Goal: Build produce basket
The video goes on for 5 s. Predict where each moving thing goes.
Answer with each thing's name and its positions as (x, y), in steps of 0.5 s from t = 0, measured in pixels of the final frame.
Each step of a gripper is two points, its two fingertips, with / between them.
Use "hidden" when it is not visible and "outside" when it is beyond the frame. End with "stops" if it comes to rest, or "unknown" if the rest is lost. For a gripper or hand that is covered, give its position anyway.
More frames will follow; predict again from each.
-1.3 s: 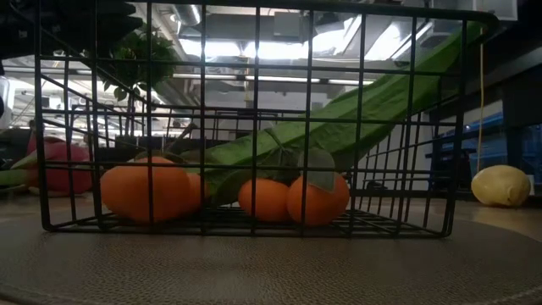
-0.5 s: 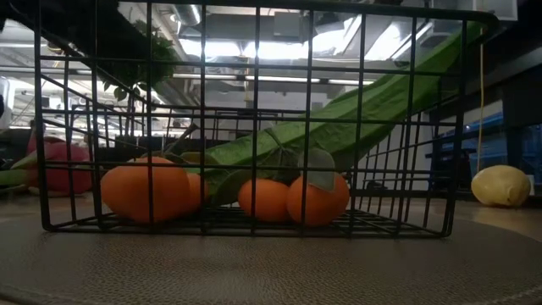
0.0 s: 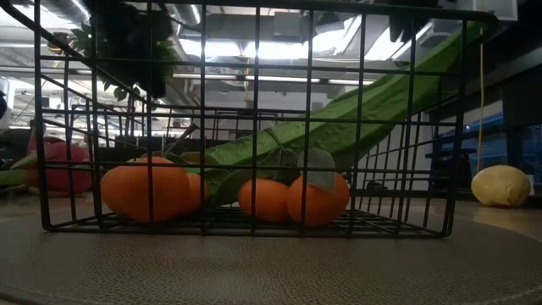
yellow banana bunch: hidden hidden hidden hidden hidden (132, 168) (165, 117) (202, 38) (196, 40) (180, 88) (163, 136)
left gripper: (135, 91)/(163, 97) (133, 119)/(157, 122) (131, 146)/(150, 147) (129, 167)/(146, 167) (129, 163)/(146, 163) (129, 159)/(146, 159) (148, 106)/(165, 102) (176, 28)/(204, 24) outside outside outside
right gripper: (393, 42)/(404, 42) (395, 46)/(406, 47) (397, 50)/(408, 52) (398, 53)/(409, 56) stops

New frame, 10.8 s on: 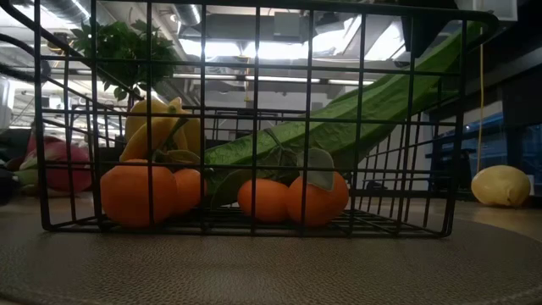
purple eggplant: (4, 186) hidden hidden (254, 114) (249, 119) (246, 122) stops
pink dragon fruit: (58, 166) (58, 166) (58, 166) (58, 166) (58, 166) (58, 166) (58, 166) (66, 167) (88, 167) hidden hidden
green vegetable stalk: (15, 179) (15, 179) (15, 179) (15, 179) (15, 179) (15, 179) (15, 179) (37, 180) hidden hidden hidden
left gripper: outside outside outside (212, 42)/(227, 50) (160, 69)/(176, 72) (95, 105)/(112, 103) (30, 145)/(50, 140) (28, 166)/(50, 159) (89, 168)/(108, 166) (118, 168)/(135, 168) (116, 169)/(135, 169)

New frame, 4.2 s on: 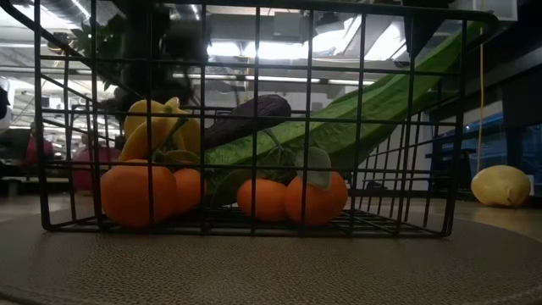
yellow pear: (500, 186) (500, 186) (500, 186) (500, 186) (500, 186) (500, 186) (500, 186) (500, 186) (500, 186) (500, 186) (478, 186)
left gripper: (119, 168)/(135, 168) (117, 168)/(135, 168) (116, 169)/(135, 169) (114, 169)/(135, 169) (142, 157)/(163, 157) (137, 157)/(158, 157) (152, 142)/(174, 142) (153, 123)/(174, 122) (154, 104)/(175, 102) (154, 85)/(176, 81) (170, 93)/(183, 89)
right gripper: (408, 58)/(415, 59) (408, 58)/(415, 59) (408, 58)/(415, 59) (408, 58)/(415, 59) (408, 58)/(415, 59) (408, 57)/(415, 59) (406, 56)/(414, 58) (435, 93)/(445, 97) (463, 130)/(477, 136) (491, 168)/(508, 175) (471, 176)/(480, 186)

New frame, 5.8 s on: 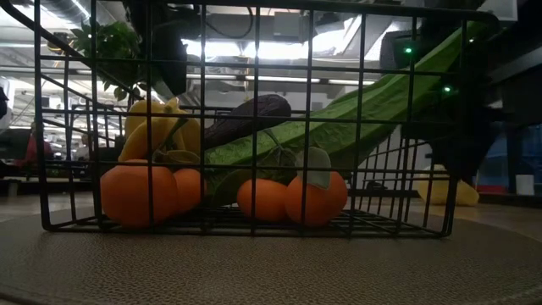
yellow pear: (444, 186) (444, 186) (429, 186) (422, 186) (416, 186) (414, 186) (414, 186) (409, 186) stops
right gripper: (449, 176)/(470, 183) (453, 176)/(490, 182) (433, 181)/(468, 193) (422, 180)/(451, 198) (415, 179)/(444, 197) (431, 182)/(452, 195) (416, 182)/(447, 198) (405, 186)/(431, 203) stops

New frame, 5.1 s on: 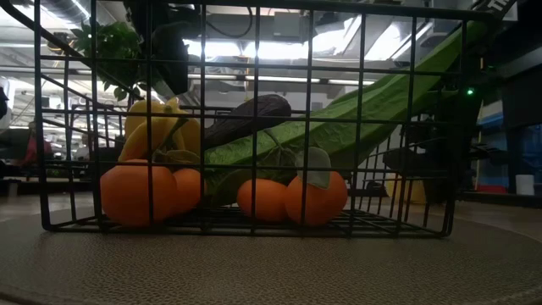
yellow banana bunch: (163, 136) (163, 136) (163, 136) (163, 136) (163, 136) (163, 136) (163, 136) (180, 137) stops
purple eggplant: (246, 122) (246, 122) (246, 122) (246, 122) (246, 122) (244, 122) (244, 122) (259, 122) stops
yellow pear: (407, 186) (399, 166) (361, 113) (324, 77) (324, 75) (321, 84) (318, 97) (335, 97) stops
black wire basket: (251, 120) (251, 120) (251, 120) (251, 120) (251, 120) (251, 120) (251, 120) (271, 119) stops
right gripper: (402, 188)/(434, 204) (395, 165)/(423, 181) (370, 105)/(386, 117) (349, 66)/(361, 76) (353, 65)/(369, 75) (359, 77)/(376, 88) (362, 93)/(381, 100) (377, 86)/(394, 91) (377, 61)/(386, 63) (390, 64)/(402, 63) (368, 82)/(382, 80)

